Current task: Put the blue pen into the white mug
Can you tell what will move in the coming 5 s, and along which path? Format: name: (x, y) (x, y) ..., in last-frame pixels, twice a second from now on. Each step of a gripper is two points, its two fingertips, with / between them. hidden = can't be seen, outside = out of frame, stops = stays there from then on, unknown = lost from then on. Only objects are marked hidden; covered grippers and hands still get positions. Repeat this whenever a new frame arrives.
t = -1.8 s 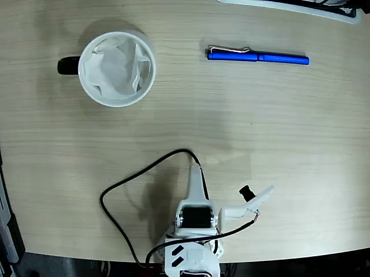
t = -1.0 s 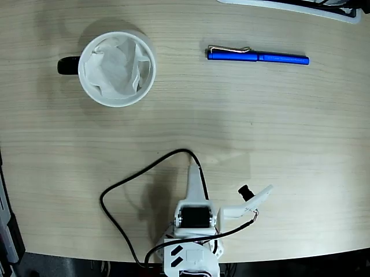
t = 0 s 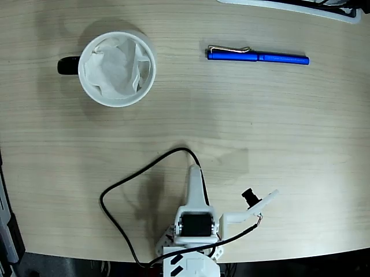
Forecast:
blue pen: (258, 57) (258, 57) (258, 57) (258, 57) (258, 57) (258, 57) (258, 57) (258, 57) (258, 57) (257, 67) (256, 71)
gripper: (194, 166)/(194, 166) (206, 155)/(206, 155) (223, 122)/(223, 121) (226, 102)/(231, 86) (228, 79)/(235, 60) (233, 67)/(239, 48) (234, 58)/(241, 40) (224, 74)/(231, 53) (226, 68)/(233, 47) (224, 64)/(228, 53) (225, 62)/(227, 56)

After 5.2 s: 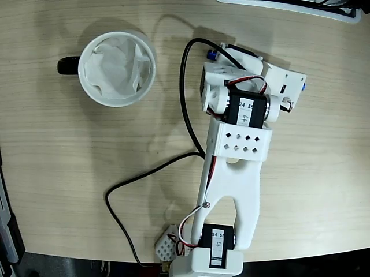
blue pen: (256, 70) (258, 68) (253, 64) (251, 51) (238, 45) (212, 53) (182, 53) (117, 62) (69, 74) (66, 82) (68, 86)
gripper: (225, 62)/(227, 56) (227, 59)/(230, 53) (223, 59)/(226, 53) (218, 42)/(221, 36) (196, 40)/(199, 35) (169, 50)/(172, 46) (148, 49)/(155, 46) (77, 65)/(84, 62) (25, 82)/(31, 78) (31, 87)/(37, 83) (27, 94)/(32, 90)

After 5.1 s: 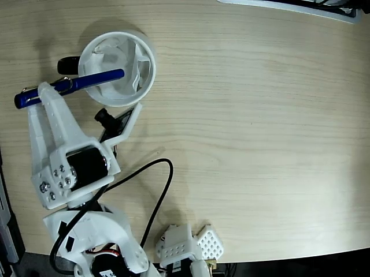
blue pen: (69, 87) (87, 90) (106, 93) (119, 95) stops
gripper: (32, 92)/(37, 88) (41, 89)/(53, 79) (31, 105)/(32, 104) (121, 110)/(121, 110) (202, 126)/(202, 126) (199, 147)/(199, 147) (198, 162)/(198, 162) (197, 169)/(197, 169) stops

